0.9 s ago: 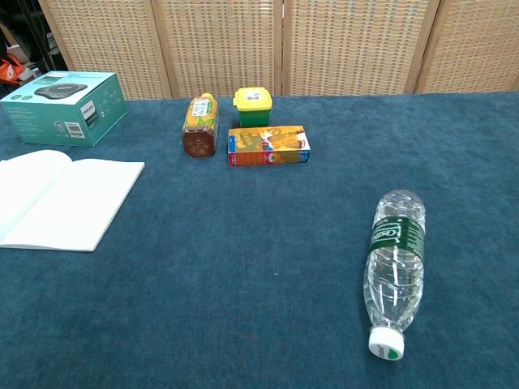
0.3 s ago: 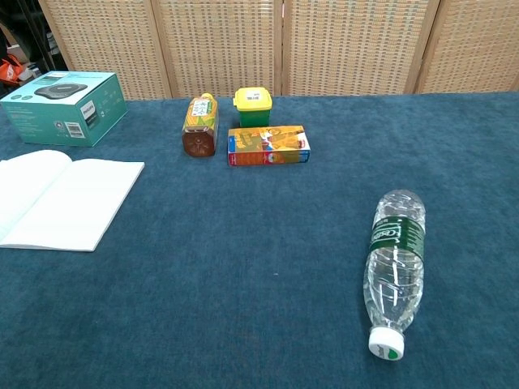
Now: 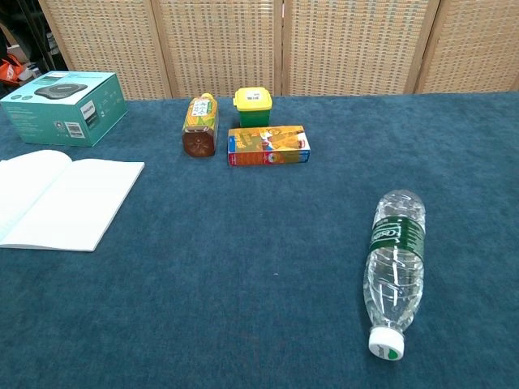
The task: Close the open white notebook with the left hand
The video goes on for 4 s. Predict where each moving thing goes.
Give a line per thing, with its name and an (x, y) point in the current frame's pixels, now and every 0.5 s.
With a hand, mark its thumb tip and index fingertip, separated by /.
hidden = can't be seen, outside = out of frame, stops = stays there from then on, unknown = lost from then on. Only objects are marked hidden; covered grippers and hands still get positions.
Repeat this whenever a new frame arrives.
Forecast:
white notebook: (42, 201) (42, 201) (42, 201) (42, 201) (44, 198) (47, 191) (53, 178) (71, 174) (95, 194)
left robot hand: outside outside outside outside outside outside outside (3, 206)/(49, 136) (15, 206)/(75, 138)

